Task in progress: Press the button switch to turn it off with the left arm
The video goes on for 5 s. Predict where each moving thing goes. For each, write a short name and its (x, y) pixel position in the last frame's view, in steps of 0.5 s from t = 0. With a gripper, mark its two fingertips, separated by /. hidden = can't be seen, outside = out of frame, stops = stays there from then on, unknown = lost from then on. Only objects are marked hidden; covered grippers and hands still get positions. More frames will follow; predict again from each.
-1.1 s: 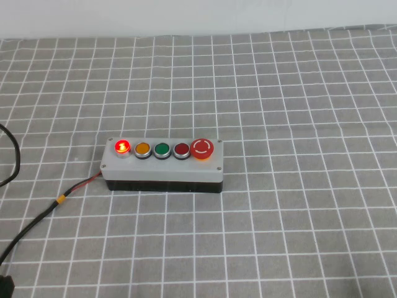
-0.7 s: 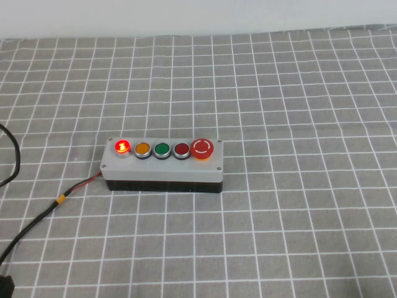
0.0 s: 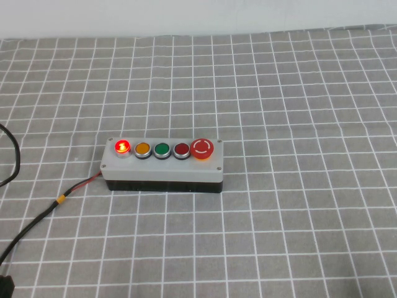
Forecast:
robot's left gripper: (6, 287)/(7, 287) (6, 287)/(7, 287) (6, 287)/(7, 287) (3, 286)/(3, 286) outside outside (11, 248)/(11, 248) (40, 176)/(40, 176) (118, 152)/(118, 152) (118, 142)/(118, 142) (117, 143)/(117, 143)

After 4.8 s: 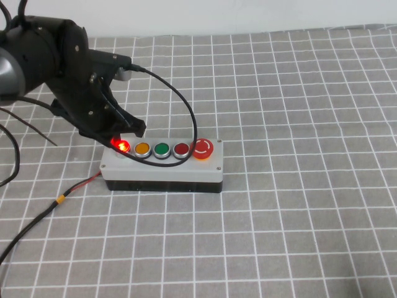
robot's left gripper: (116, 145)/(116, 145) (117, 142)/(117, 142) (122, 143)/(122, 143) (101, 99)/(101, 99) (58, 138)/(58, 138) (27, 239)/(27, 239) (12, 217)/(12, 217) outside (3, 286)/(3, 286) outside outside

